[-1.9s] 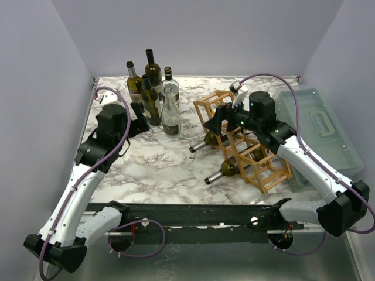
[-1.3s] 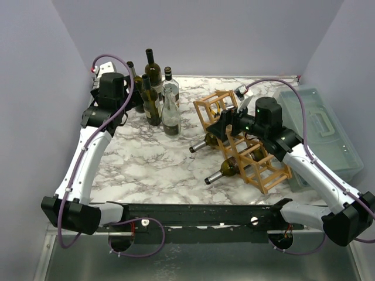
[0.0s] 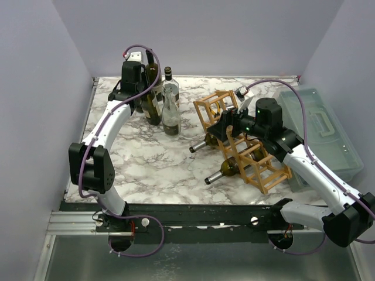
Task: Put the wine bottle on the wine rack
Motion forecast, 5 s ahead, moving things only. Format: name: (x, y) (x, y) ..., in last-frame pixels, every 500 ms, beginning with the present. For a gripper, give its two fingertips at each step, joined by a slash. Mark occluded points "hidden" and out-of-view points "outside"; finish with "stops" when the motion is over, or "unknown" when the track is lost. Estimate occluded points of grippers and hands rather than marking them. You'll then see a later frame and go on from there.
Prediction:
dark wine bottle with white label: (151, 103) (136, 121) (137, 130) (154, 142) (161, 151) (168, 160) (168, 160) (168, 160) (167, 159) (170, 159) (176, 161)
robot's left gripper: (141, 86)/(146, 86) (128, 101)/(135, 101) (127, 111)/(134, 110) (150, 122)/(156, 123) (164, 135)/(169, 138) (164, 132)/(175, 139) (161, 125)/(179, 137) (127, 100)/(153, 101) (114, 105)/(139, 102) (112, 105)/(137, 103) (110, 105)/(136, 102)
robot's right gripper: (208, 129)/(222, 120) (208, 128)/(222, 120) (211, 125)/(226, 118) (205, 130)/(219, 121) (193, 142)/(203, 129) (184, 156)/(192, 140) (177, 163)/(185, 146) (160, 158)/(171, 144) (159, 149)/(171, 138) (162, 141)/(166, 137) (167, 141)/(172, 137)

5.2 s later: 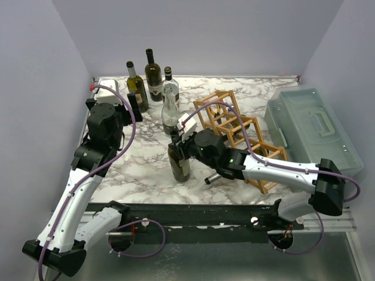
dark wine bottle with white label: (179, 162) (189, 147) (201, 146) (202, 150) (209, 148) (218, 149) (226, 143) (228, 139) (232, 136) stops
robot's right gripper: (170, 143)/(174, 139) (176, 133)/(180, 127) (181, 136)/(184, 130) (175, 155)/(175, 148) (185, 156)/(184, 150) (195, 160)/(193, 156) (201, 152)/(199, 147) (205, 149)/(204, 144) (211, 141)/(210, 136) (206, 154)/(204, 134) (176, 130)/(195, 113)

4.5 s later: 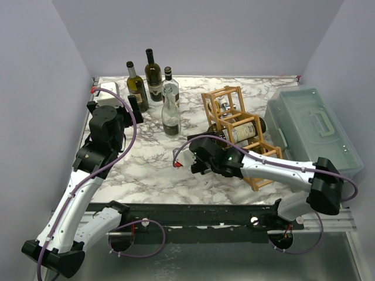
round clear glass bottle: (171, 114) (171, 114) (171, 114) (171, 116) (173, 119) (182, 110) (204, 98) (225, 92) (242, 86) (237, 98) (233, 105)
robot's right gripper: (205, 154)/(204, 133) (175, 129)/(194, 112) (162, 94)/(183, 90) (164, 97)/(171, 95) (166, 106)/(174, 102) (174, 88)/(182, 85) (197, 76)/(207, 70) (213, 56)/(223, 49) (212, 72)/(216, 65) (207, 94)/(209, 87) (205, 108)/(204, 101)

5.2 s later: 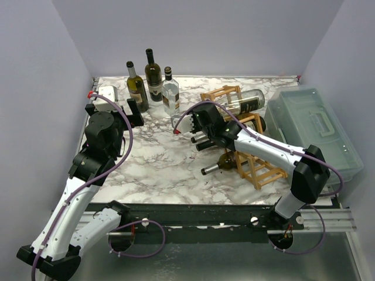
square clear bottle with black cap: (171, 94) (171, 94) (171, 94) (171, 94) (171, 94) (171, 94) (171, 94) (171, 94) (170, 94) (171, 98) (179, 79)
robot's right gripper: (203, 113)/(202, 106) (201, 128)/(199, 113) (199, 132)/(201, 109) (184, 120)/(199, 98) (172, 93)/(193, 84) (159, 68)/(183, 66) (159, 71)/(178, 68) (160, 79)/(175, 75) (165, 77)/(170, 76) (165, 79)/(170, 77) (179, 56)/(185, 54)

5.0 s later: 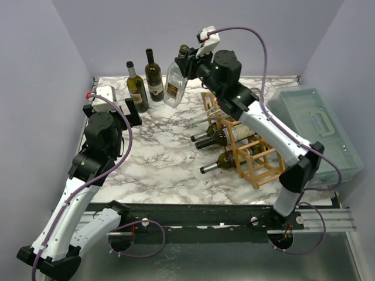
square clear bottle with black cap: (176, 79) (218, 78) (266, 92) (263, 106) (260, 119) (256, 130) (250, 135) (246, 138) (238, 140) stops
robot's right gripper: (177, 58)/(183, 55) (221, 54)/(228, 50) (262, 68)/(270, 64) (249, 92)/(255, 88) (236, 109)/(241, 104) (225, 130)/(227, 124) (221, 137)/(222, 132) (218, 141)/(219, 136) (208, 143)/(209, 138) (203, 155)/(206, 138) (190, 152)/(203, 130)

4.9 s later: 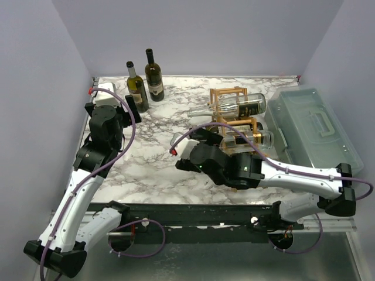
olive wine bottle with brown label: (137, 90) (137, 90) (137, 90) (137, 90) (136, 90) (134, 97) (140, 103) (149, 108) (156, 109) (159, 109) (160, 107)
robot's left gripper: (109, 109)/(133, 104) (118, 104)/(141, 99) (117, 72)/(139, 65) (117, 69)/(137, 65) (124, 73)/(134, 72) (124, 79)/(130, 77) (123, 92)/(129, 91) (139, 90)/(145, 89) (150, 90)/(156, 91) stops
robot's right gripper: (191, 153)/(204, 131) (192, 123)/(214, 109) (196, 113)/(219, 101) (197, 113)/(218, 101) (197, 113)/(219, 101) (196, 115)/(218, 103) (186, 117)/(206, 104) (163, 114)/(180, 98) (154, 116)/(166, 99) (148, 115)/(158, 96) (149, 113)/(156, 98)

